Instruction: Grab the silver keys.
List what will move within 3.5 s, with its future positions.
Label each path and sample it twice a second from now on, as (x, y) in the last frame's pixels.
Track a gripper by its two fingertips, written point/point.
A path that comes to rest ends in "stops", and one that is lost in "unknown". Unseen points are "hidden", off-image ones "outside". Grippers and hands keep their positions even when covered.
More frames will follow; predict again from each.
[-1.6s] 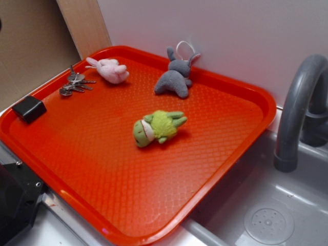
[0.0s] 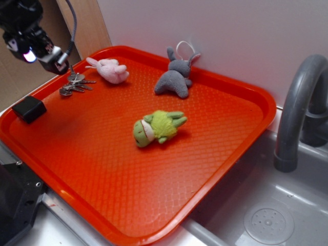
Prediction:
silver keys: (76, 84) (76, 84) (76, 84) (76, 83) (78, 83) (80, 82) (82, 81) (63, 58)
robot's right gripper: (38, 58)/(62, 68) (31, 59)/(60, 66) (33, 68)/(63, 72) (51, 75)/(80, 79) (69, 83)/(94, 87) (80, 83)/(93, 86) (74, 73)/(81, 75) (55, 34)/(60, 36)

